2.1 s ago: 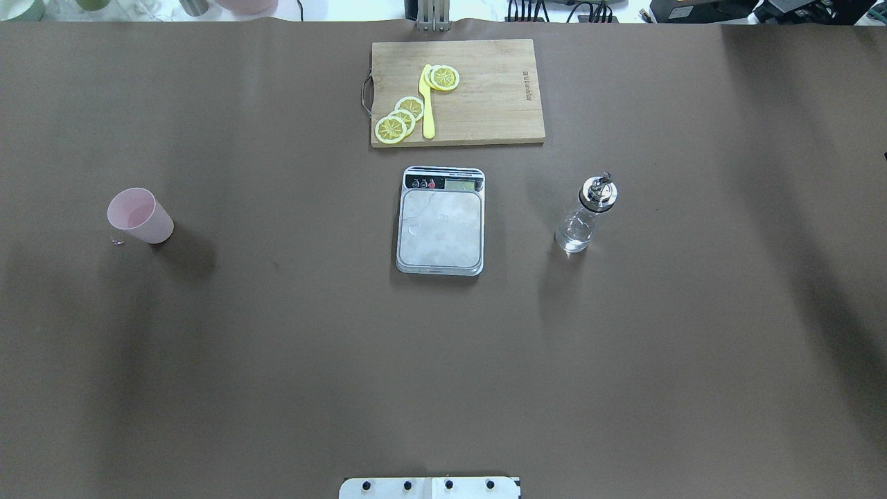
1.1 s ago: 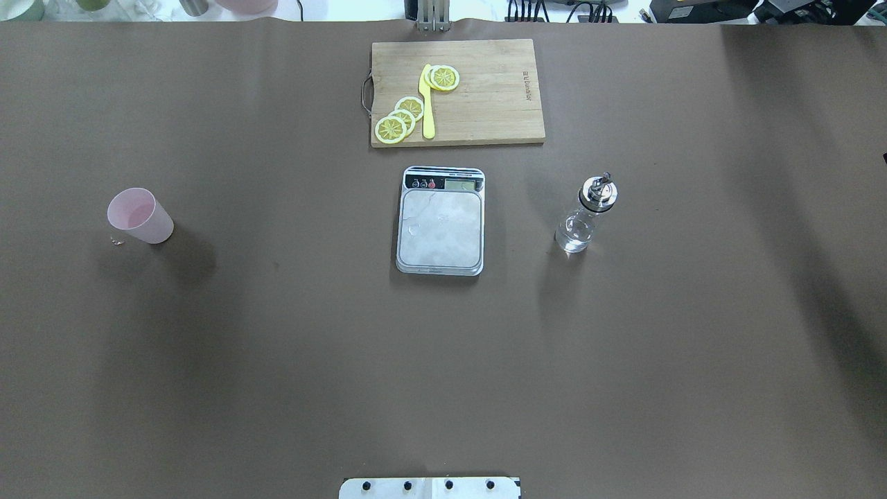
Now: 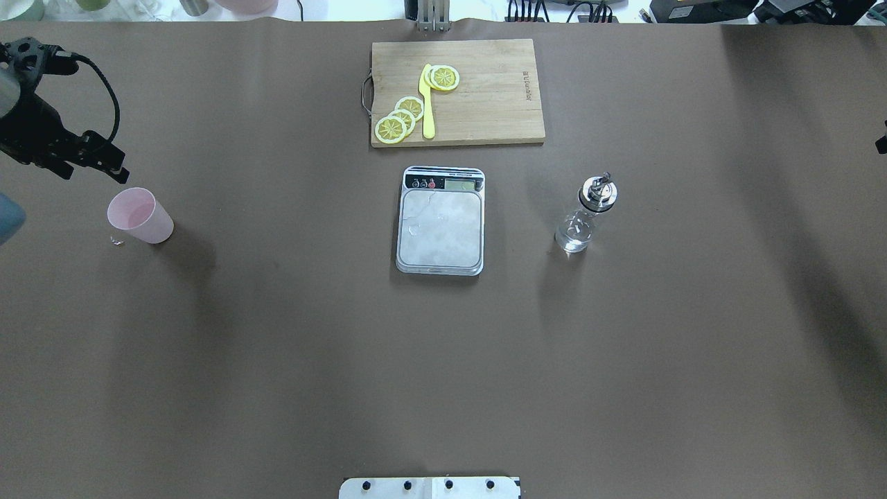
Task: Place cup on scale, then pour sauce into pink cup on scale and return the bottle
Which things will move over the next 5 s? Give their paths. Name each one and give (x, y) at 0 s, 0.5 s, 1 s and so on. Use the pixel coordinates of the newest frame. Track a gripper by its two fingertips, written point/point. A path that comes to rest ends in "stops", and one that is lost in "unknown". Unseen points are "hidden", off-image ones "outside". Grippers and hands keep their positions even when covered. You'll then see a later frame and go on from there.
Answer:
pink plastic cup: (140, 216) (140, 216) (140, 216) (140, 216) (140, 216) (140, 216) (156, 204) (185, 179) (273, 187) (374, 203) (416, 208)
robot's left gripper: (72, 173)/(124, 177) (64, 187)/(115, 192) (64, 191)/(113, 197) (80, 199)/(123, 201) (97, 209)/(133, 210) (108, 214)/(134, 215) (123, 214)/(124, 214) (155, 186)/(157, 186) (244, 179)/(246, 178) (350, 207)/(352, 206) (395, 214)/(396, 213)

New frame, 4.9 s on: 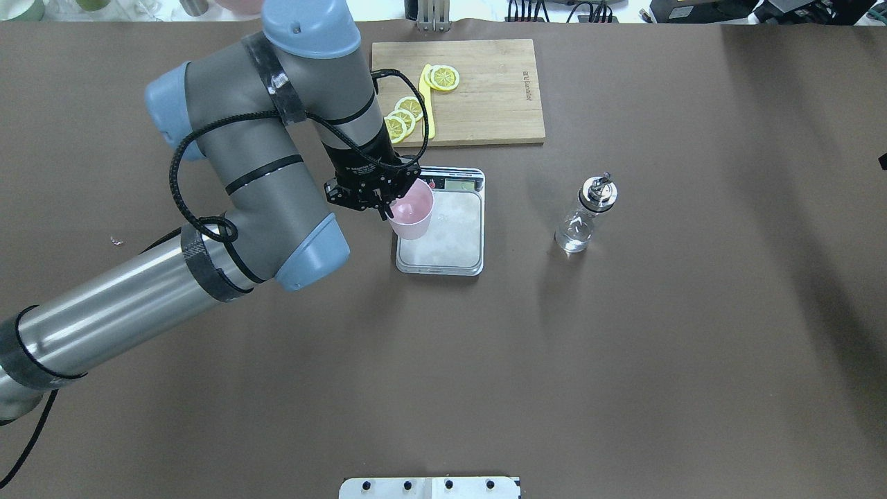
pink plastic cup: (410, 208) (433, 209) (442, 212) (450, 216) stops
robot's left gripper: (387, 212)/(388, 211) (411, 214)/(412, 213) (424, 216)/(425, 215) (428, 220)/(430, 219) (413, 216)/(441, 209) (350, 210)/(406, 200) (282, 183)/(341, 176) (191, 156)/(250, 159) (107, 139)/(163, 154) (83, 137)/(138, 154) (79, 141)/(133, 158)
robot's right gripper: (886, 166)/outside (886, 167)/outside (886, 167)/outside (886, 168)/outside (884, 164)/outside (880, 147)/outside outside outside (851, 175)/outside (825, 200)/(866, 170) (778, 222)/(815, 194)

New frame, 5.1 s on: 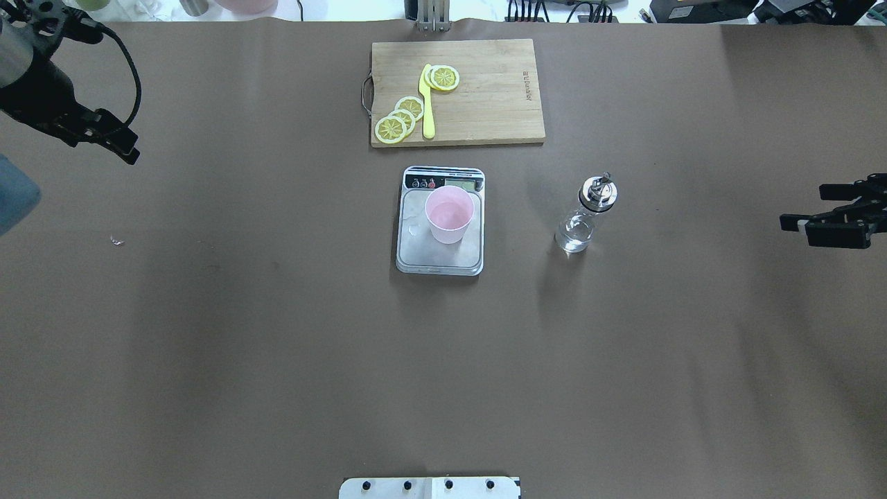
robot's right gripper: (756, 228)/(793, 201) (705, 244)/(743, 218) (670, 268)/(708, 240) (635, 280)/(673, 250) (617, 288)/(654, 257) (612, 287)/(649, 253) (596, 273)/(634, 242) (586, 270)/(624, 239) (583, 269)/(621, 238) (575, 261)/(613, 232) (574, 252)/(613, 223)

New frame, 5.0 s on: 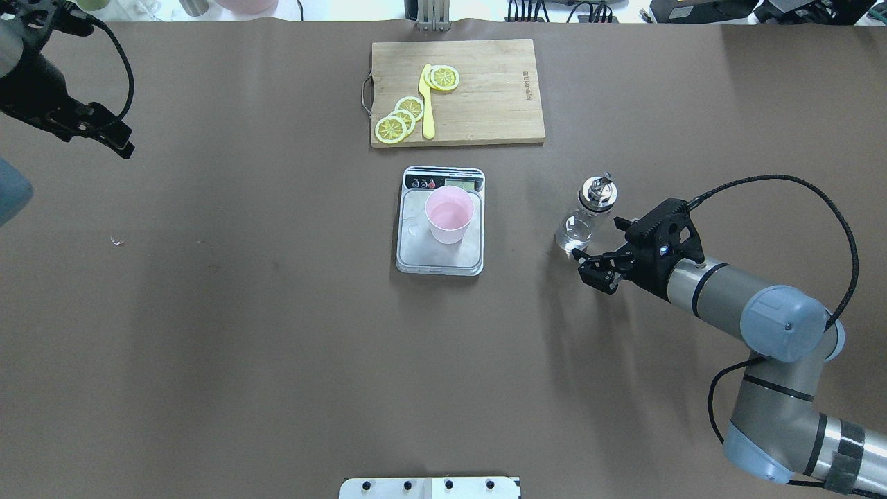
robot's right gripper: (574, 251)/(613, 222) (572, 246)/(611, 218) (570, 246)/(608, 218) (566, 242)/(605, 213) (568, 235)/(606, 208) (562, 234)/(600, 207) (561, 233)/(599, 206) (559, 232)/(595, 205) (555, 229)/(592, 202) stops

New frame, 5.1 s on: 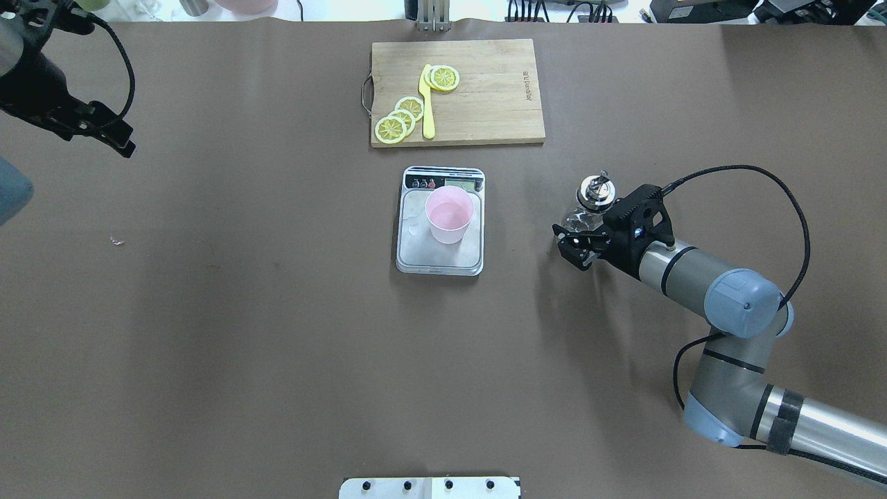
clear glass bottle with metal spout: (585, 215) (586, 210) (588, 206) (589, 201) (592, 178) (598, 170) (595, 173) (585, 178) (581, 180) (574, 182) (559, 180)
robot's left gripper: (73, 135)/(129, 151) (73, 135)/(129, 151) (74, 135)/(129, 151) (73, 135)/(129, 151) (62, 131)/(118, 149) (2, 129)/(54, 153) outside/(7, 182) outside outside outside outside
robot's right gripper: (554, 227)/(585, 204) (556, 225)/(585, 204) (555, 222)/(583, 202) (558, 207)/(586, 187) (565, 189)/(595, 166) (584, 184)/(614, 155) (589, 195)/(615, 163) (578, 198)/(600, 163) (585, 198)/(603, 162) (579, 199)/(594, 162) (572, 197)/(584, 160)

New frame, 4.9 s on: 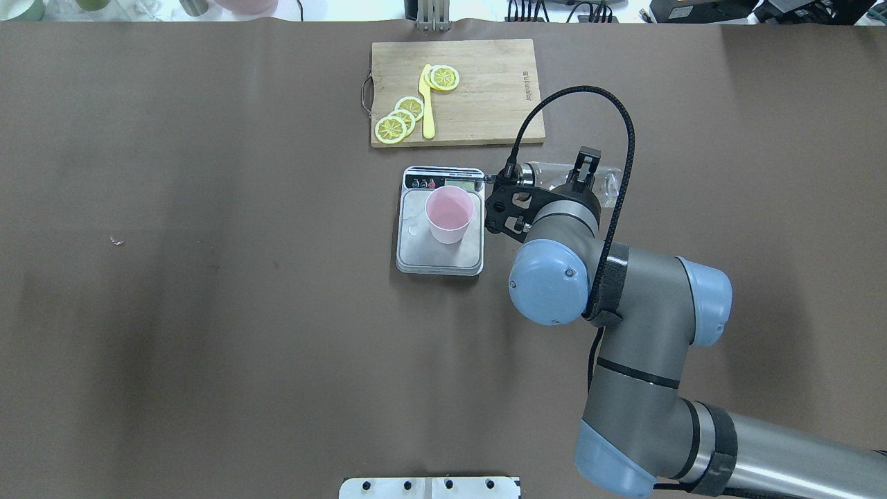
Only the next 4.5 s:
clear glass bottle with metal spout: (561, 182) (552, 177) (545, 174) (538, 172) (544, 173) (550, 173) (552, 171) (550, 170) stops
robot's right gripper: (573, 198)/(585, 161) (566, 192)/(575, 155) (564, 185)/(570, 149) (558, 181)/(561, 144) (564, 183)/(564, 146) (570, 181)/(569, 145) (573, 180)/(570, 143) (570, 178)/(567, 141) (568, 176)/(565, 139) (561, 177)/(566, 138)

